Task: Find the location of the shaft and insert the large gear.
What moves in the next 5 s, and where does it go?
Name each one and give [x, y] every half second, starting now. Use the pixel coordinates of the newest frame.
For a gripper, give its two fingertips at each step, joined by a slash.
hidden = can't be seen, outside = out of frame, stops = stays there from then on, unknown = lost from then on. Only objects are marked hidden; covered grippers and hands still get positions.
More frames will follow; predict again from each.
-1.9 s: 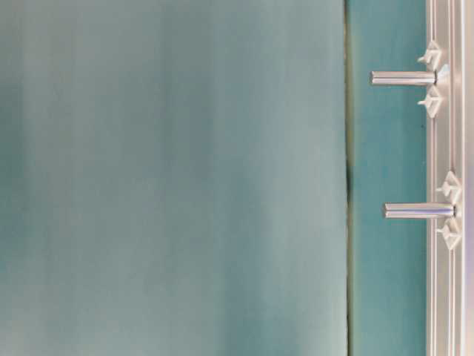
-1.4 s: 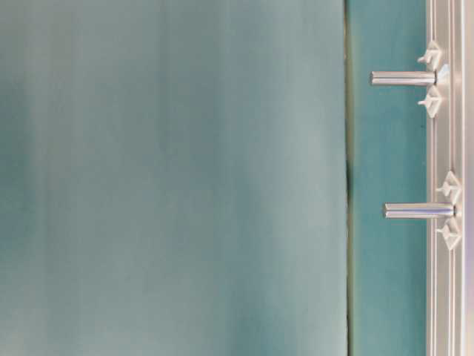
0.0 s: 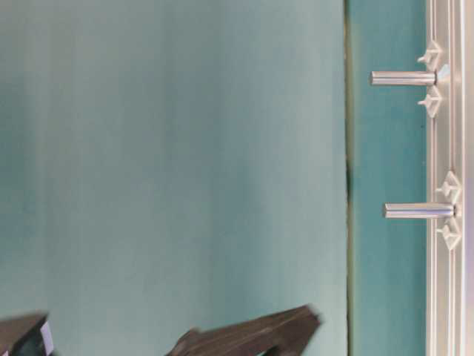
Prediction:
robot's left gripper: [298, 315]/[299, 317] [363, 303]/[364, 305] [434, 279]/[437, 280] outside outside outside outside [470, 240]/outside outside outside outside

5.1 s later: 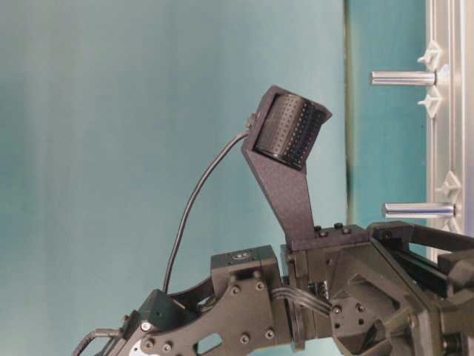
large blue gear: hidden hidden hidden hidden [473, 254] [443, 237] [394, 218] [338, 166] [339, 134] [340, 102] [344, 79]
robot's left gripper: outside outside outside outside [473, 243]/outside [389, 214]/[432, 229] [335, 194]/[364, 203] [296, 151]/[317, 154] [285, 112]/[304, 110] [296, 88]/[316, 84] [305, 74]/[327, 67]

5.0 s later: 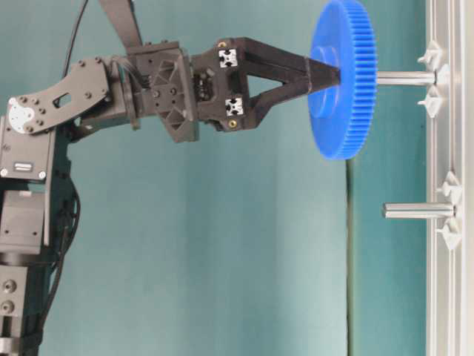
large blue gear: [344, 79] [353, 77] [363, 75] [371, 74] [370, 75] [369, 76] [369, 76] [369, 76] [371, 76] [374, 76] [421, 76]
robot's left gripper: [305, 75]/[327, 67] [313, 73]/[336, 65] [325, 72]/[349, 63] [332, 69]/[357, 60] [329, 74]/[353, 65] [328, 76]/[352, 66] [329, 77]/[352, 68] [328, 77]/[352, 68] [326, 79]/[355, 66] [323, 76]/[353, 63] [309, 72]/[337, 58]

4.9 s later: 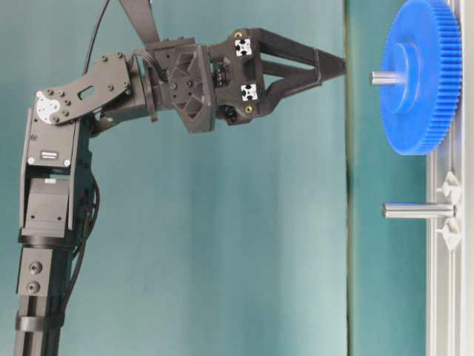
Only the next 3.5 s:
robot's left gripper: [310, 71]/[337, 56] [311, 77]/[339, 63] [307, 71]/[334, 54] [281, 64]/[303, 42] [284, 64]/[307, 42] [280, 63]/[302, 40] [283, 64]/[304, 41] [285, 71]/[307, 50]

